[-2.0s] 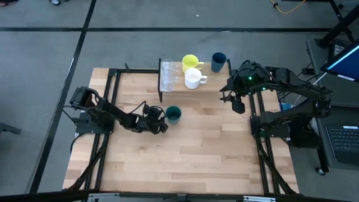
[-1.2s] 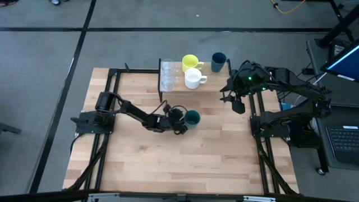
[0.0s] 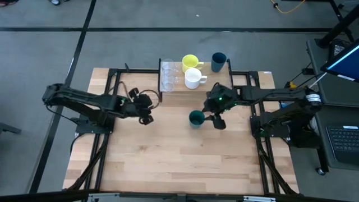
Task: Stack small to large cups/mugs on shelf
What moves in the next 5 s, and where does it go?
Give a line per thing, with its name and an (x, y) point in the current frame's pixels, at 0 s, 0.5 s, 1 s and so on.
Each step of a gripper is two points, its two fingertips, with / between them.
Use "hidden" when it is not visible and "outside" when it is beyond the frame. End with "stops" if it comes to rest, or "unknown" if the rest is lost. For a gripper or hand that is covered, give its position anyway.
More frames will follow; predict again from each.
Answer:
green plastic cup: (196, 119) (196, 119) (196, 119) (196, 119) (205, 105) (218, 79) stops
robot's left gripper: (150, 100)/(153, 106) (155, 112)/(157, 118) (156, 112)/(158, 117) (156, 112)/(158, 117) (156, 111)/(157, 117) (156, 111)/(157, 117) (156, 111)/(157, 117) (156, 111)/(157, 117) (156, 111)/(157, 117) (156, 111)/(157, 117) (154, 113)/(155, 119)
robot's right gripper: (203, 120)/(201, 113) (199, 126)/(197, 119) (199, 128)/(197, 121) (198, 126)/(198, 124) (209, 110)/(209, 110) (219, 85)/(219, 85) (220, 82)/(220, 82) (218, 83)/(219, 81) (218, 81)/(219, 77) (218, 76)/(221, 69) (226, 78)/(230, 72)

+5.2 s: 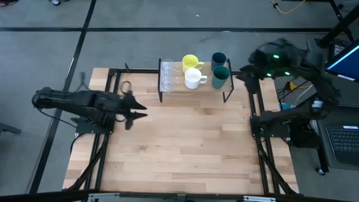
robot's left gripper: (148, 109)/(148, 115) (132, 102)/(131, 108) (135, 108)/(134, 113) (135, 108)/(134, 114) (137, 110)/(136, 115) (140, 110)/(139, 115) (142, 112)/(142, 117) stops
robot's right gripper: (234, 78)/(238, 71) (248, 83)/(251, 77) (237, 93)/(238, 87) (225, 103)/(225, 97) stops

